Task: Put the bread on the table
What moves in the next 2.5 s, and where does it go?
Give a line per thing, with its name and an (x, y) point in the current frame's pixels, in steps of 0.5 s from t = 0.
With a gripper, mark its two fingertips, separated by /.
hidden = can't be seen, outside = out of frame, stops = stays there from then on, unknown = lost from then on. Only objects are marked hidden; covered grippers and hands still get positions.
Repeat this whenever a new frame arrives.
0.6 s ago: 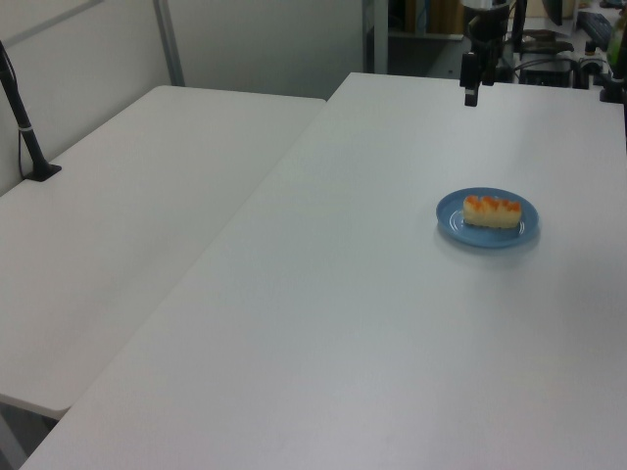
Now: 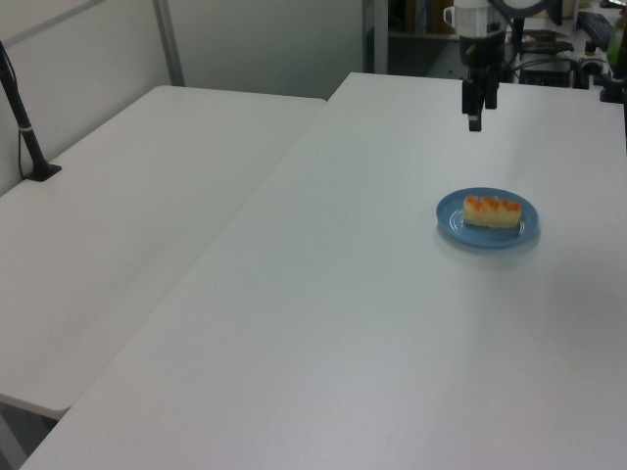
toasted bread loaf: (492, 212) (492, 212) (490, 210) (450, 197) (382, 265) (366, 294)
black robot gripper: (475, 130)/(491, 108) (492, 200)/(501, 170) (491, 217)/(495, 198) (449, 210)/(457, 196) (381, 281)/(390, 263) (352, 294)/(368, 264)

